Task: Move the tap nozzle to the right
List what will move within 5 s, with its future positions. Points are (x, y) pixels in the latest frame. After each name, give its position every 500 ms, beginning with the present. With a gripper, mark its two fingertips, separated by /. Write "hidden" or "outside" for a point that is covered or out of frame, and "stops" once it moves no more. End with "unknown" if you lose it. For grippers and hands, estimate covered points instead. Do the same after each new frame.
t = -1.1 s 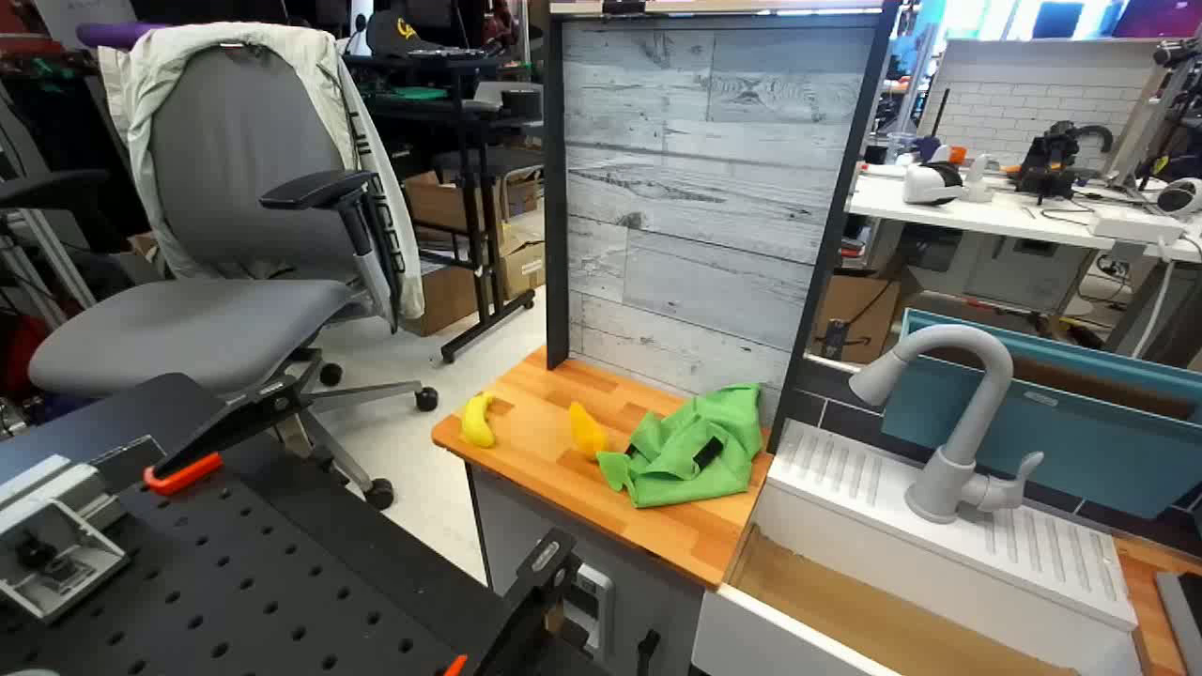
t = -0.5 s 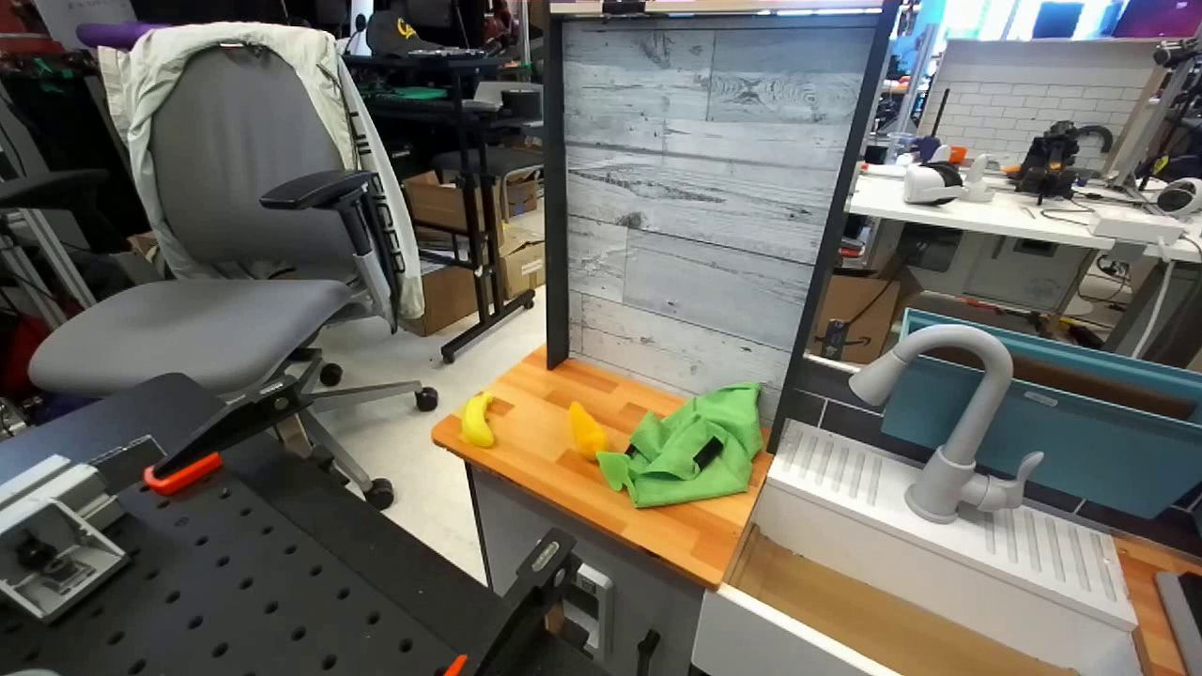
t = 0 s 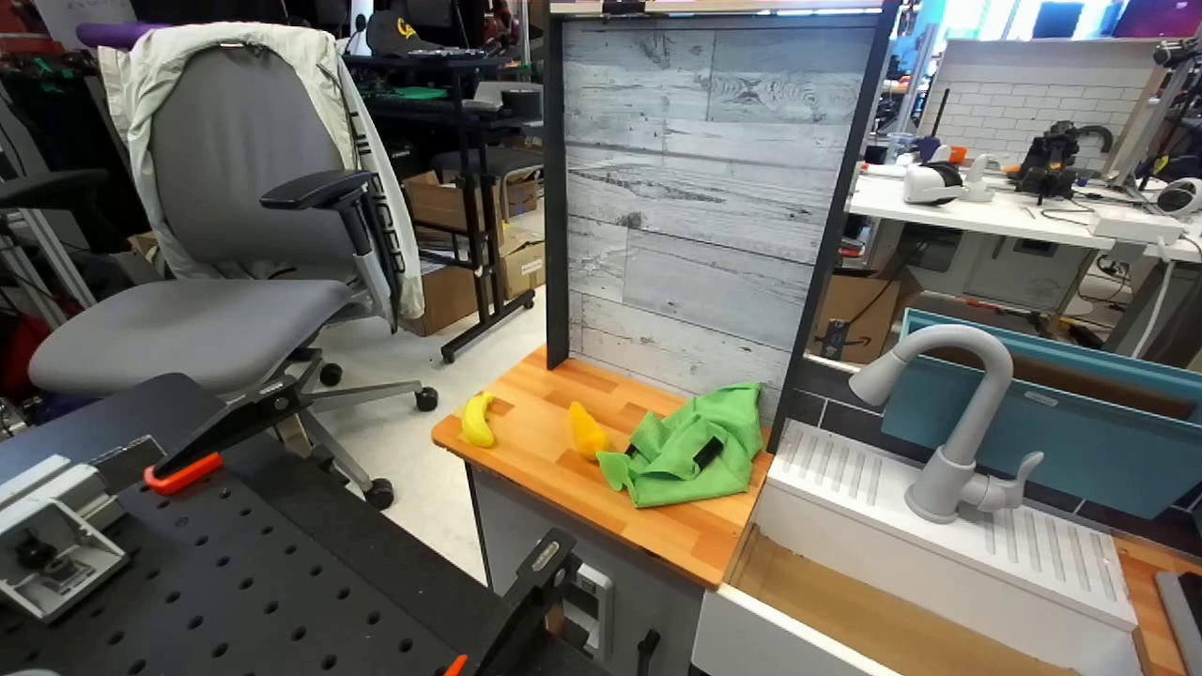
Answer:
gripper: outside outside outside outside outside (589, 10)/outside (760, 109)/(680, 71) (892, 231)/(816, 176) (993, 310)/(917, 244) (977, 354)/(923, 289) (935, 395)/(893, 343)

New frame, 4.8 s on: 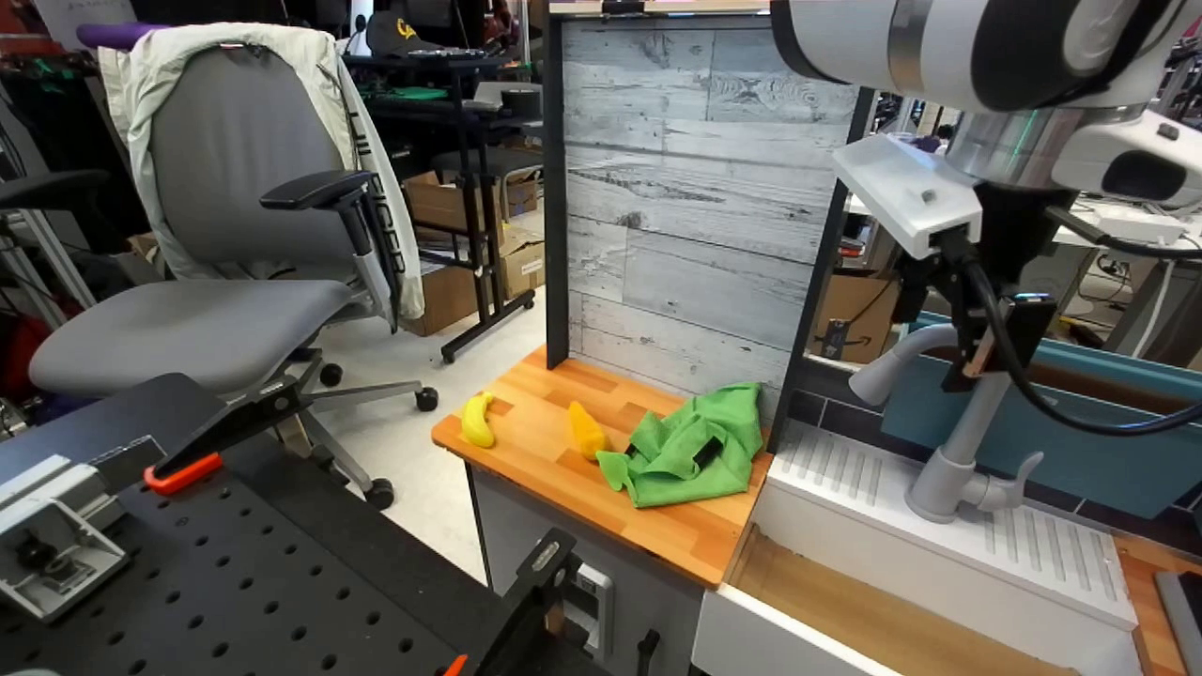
gripper: (953, 387)/(903, 325) (915, 379)/(890, 350) (904, 364)/(892, 350) (910, 367)/(897, 353) (918, 378)/(903, 363) (925, 382)/(908, 366) (927, 383)/(910, 367) (930, 385)/(911, 366) (971, 423)/(912, 368) (988, 436)/(912, 369) (987, 436)/(911, 368)

